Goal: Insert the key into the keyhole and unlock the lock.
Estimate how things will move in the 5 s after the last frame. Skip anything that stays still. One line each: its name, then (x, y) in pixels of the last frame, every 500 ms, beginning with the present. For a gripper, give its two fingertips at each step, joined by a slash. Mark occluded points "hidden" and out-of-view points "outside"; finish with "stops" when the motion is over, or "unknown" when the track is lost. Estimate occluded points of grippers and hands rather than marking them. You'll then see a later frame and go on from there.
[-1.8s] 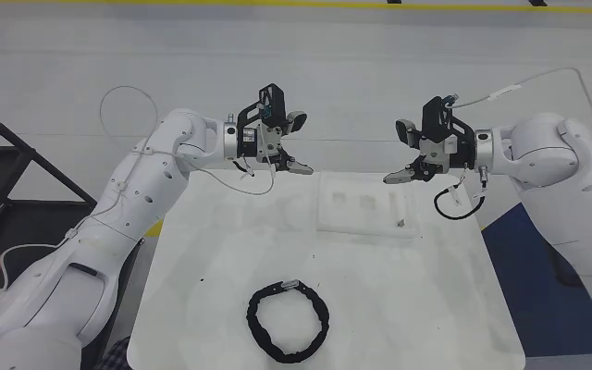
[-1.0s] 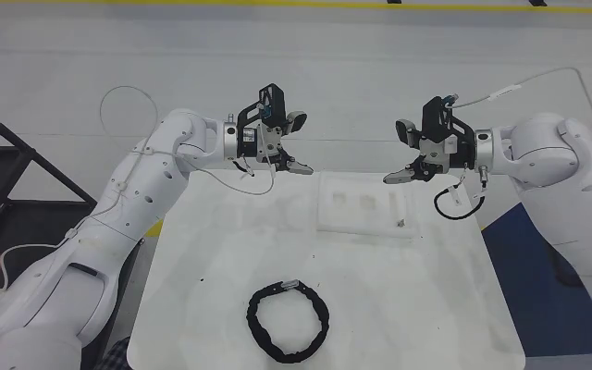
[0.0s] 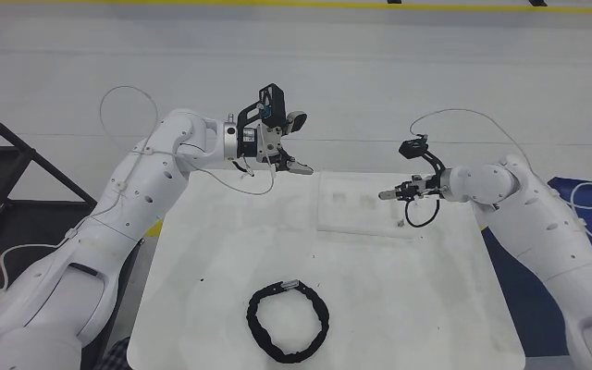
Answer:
small silver key: (401, 223) (401, 223) (401, 223) (401, 223) (399, 222) (394, 221) (393, 221) (392, 221) (391, 221) (391, 211) (389, 202)
white foam block: (367, 204) (367, 204) (367, 204) (367, 204) (365, 204) (361, 202) (360, 202) (360, 202) (359, 202) stops
robot's right gripper: (378, 196)/(410, 185) (376, 214)/(412, 211) (377, 220)/(412, 218) (377, 221)/(412, 220) (378, 224)/(414, 224) (388, 222)/(406, 223) (385, 220)/(401, 220) (383, 222)/(395, 222) (386, 222)/(392, 222) (391, 215)/(391, 215) (384, 201)/(385, 201)

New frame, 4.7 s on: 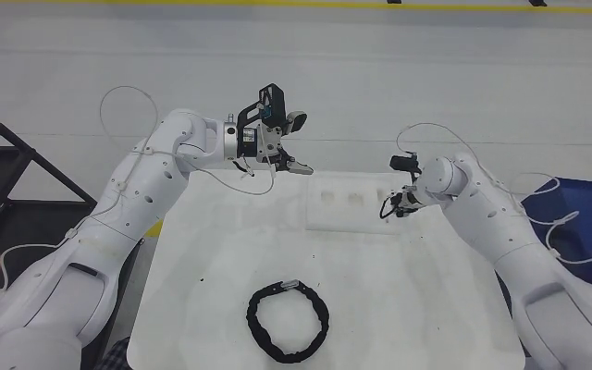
small silver key: (391, 204) (387, 201) (383, 197) stops
robot's left gripper: (305, 117)/(313, 175) (305, 117)/(313, 175) (305, 117)/(312, 175) (305, 117)/(312, 175) (298, 156)/(304, 209) (307, 209)/(302, 263) (304, 236)/(291, 287) (306, 230)/(296, 282) (285, 245)/(284, 299) (288, 256)/(288, 311) (289, 275)/(289, 296)
robot's right gripper: (392, 209)/(393, 209) (380, 197)/(380, 197) (378, 192)/(378, 192) stops

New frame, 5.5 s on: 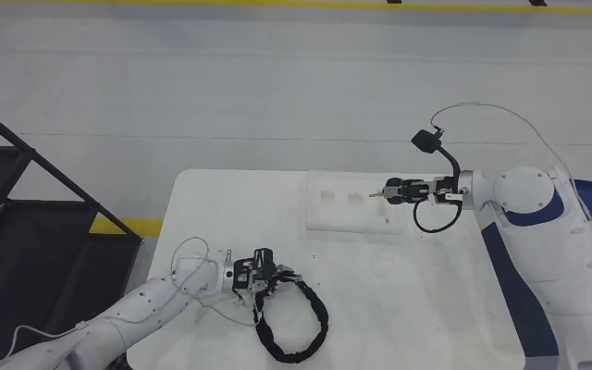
small silver key: (380, 194) (369, 214) (364, 223) (365, 221) (368, 221) (371, 224) (375, 227) (368, 228) (363, 229) stops
black chain lock: (290, 318) (292, 292) (298, 262) (300, 253) (308, 253) (321, 249) (334, 245) (335, 249) stops
robot's left gripper: (295, 275)/(295, 280) (298, 252)/(299, 257) (308, 231)/(308, 237) (309, 221)/(309, 227) (316, 216)/(317, 221) (336, 231)/(337, 237) (342, 228)/(343, 233) stops
robot's right gripper: (382, 191)/(382, 191) (373, 202)/(374, 202) (365, 226)/(366, 226) (367, 216)/(367, 216) (367, 214)/(368, 213) (371, 221)/(372, 220) (376, 223)/(377, 223) (368, 227)/(369, 227) (363, 226)/(364, 226) stops

